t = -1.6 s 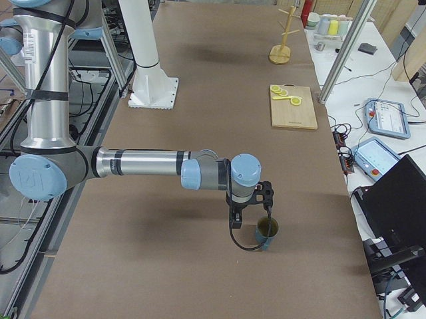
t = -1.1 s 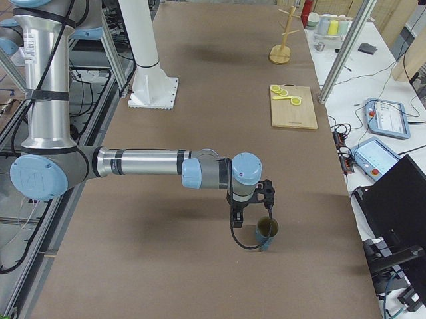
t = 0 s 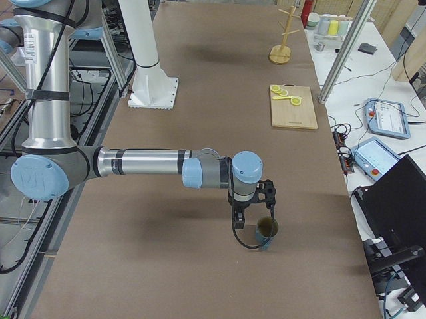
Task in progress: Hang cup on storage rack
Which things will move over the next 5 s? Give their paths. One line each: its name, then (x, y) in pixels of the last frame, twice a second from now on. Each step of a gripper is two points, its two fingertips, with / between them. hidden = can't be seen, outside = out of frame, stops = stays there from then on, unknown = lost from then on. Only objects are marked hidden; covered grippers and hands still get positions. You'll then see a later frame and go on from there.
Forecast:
robot's right gripper: (236, 200)/(238, 223) (236, 201)/(237, 224) (236, 201)/(237, 225) (249, 200)/(253, 223) (263, 210)/(277, 230) (270, 206)/(288, 223) (269, 209)/(288, 224) (269, 217)/(287, 230) (270, 218)/(288, 231) (267, 221)/(285, 234) (270, 226)/(279, 233)

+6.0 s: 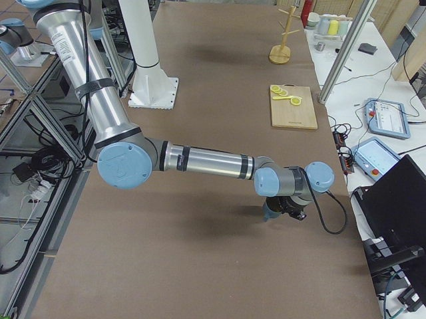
blue cup with yellow interior: (272, 205) (276, 168) (279, 131) (268, 111) (256, 92) (250, 85) (246, 83) (243, 83) (240, 87) (238, 90) (238, 90)
robot's right gripper: (282, 212)/(282, 213) (292, 177)/(293, 178) (282, 136)/(282, 137) (265, 109)/(265, 110) (254, 90)/(253, 91) (240, 83)/(240, 83) (237, 83)/(237, 83) (238, 82)/(237, 82) (235, 85)/(235, 85) (234, 86)/(232, 87) (242, 75)/(229, 81)

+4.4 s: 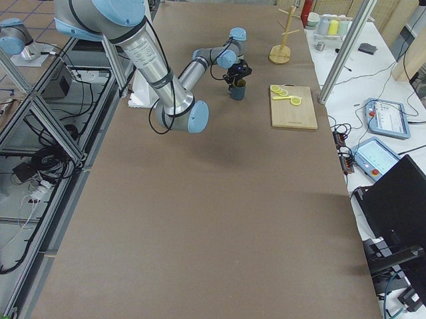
robot's left gripper: outside outside outside/(246, 1) (250, 18)/(245, 20) (250, 38)/(243, 39) (242, 56)/(235, 59) (233, 67)/(225, 72) (226, 75)/(218, 81) (230, 80)/(221, 86) (234, 78)/(226, 85) (234, 81)/(228, 86)
robot's right gripper: (234, 86)/(233, 87) (240, 76)/(229, 82) (249, 78)/(236, 85) (256, 95)/(243, 104) (256, 108)/(245, 117) (264, 120)/(254, 131) (268, 126)/(257, 136) stops

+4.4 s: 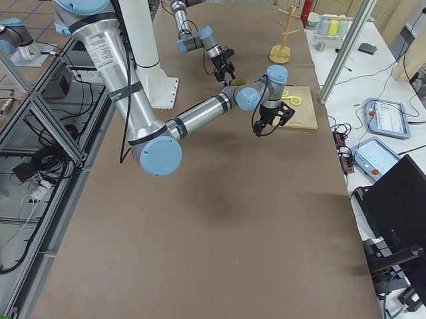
blue cup with yellow interior: (238, 90) (238, 89) (238, 89) (239, 89) (247, 80) (260, 67) (272, 54) (285, 39) (292, 32) (297, 27) (298, 24)
robot's left gripper: (234, 78)/(226, 85) (234, 81)/(228, 86) (233, 83)/(229, 87) (233, 84)/(230, 87) (239, 80)/(237, 81) (254, 64)/(252, 65) (267, 49)/(267, 50) (277, 38)/(278, 37) (286, 31)/(288, 29) (291, 24)/(293, 21) (295, 18)/(297, 15)
robot's right gripper: (269, 125)/(258, 136) (269, 124)/(258, 135) (269, 124)/(258, 135) (269, 124)/(258, 135) (269, 125)/(258, 136) (269, 124)/(259, 135) (271, 120)/(260, 131) (272, 116)/(262, 127) (273, 112)/(263, 124) (273, 107)/(263, 119) (273, 106)/(263, 118)

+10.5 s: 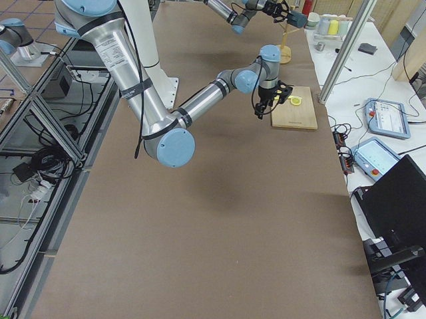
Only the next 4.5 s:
robot's left gripper: (292, 17)/(294, 14) (291, 18)/(293, 14) (288, 21)/(294, 10) (283, 18)/(291, 3) (277, 3)/outside outside outside outside outside outside
robot's right gripper: (270, 107)/(261, 118) (270, 107)/(261, 118) (270, 107)/(260, 118) (270, 107)/(261, 118) (269, 107)/(260, 118) (269, 108)/(260, 120) (269, 112)/(260, 123) (270, 119)/(262, 131) (273, 129)/(267, 142) (282, 146)/(279, 160)

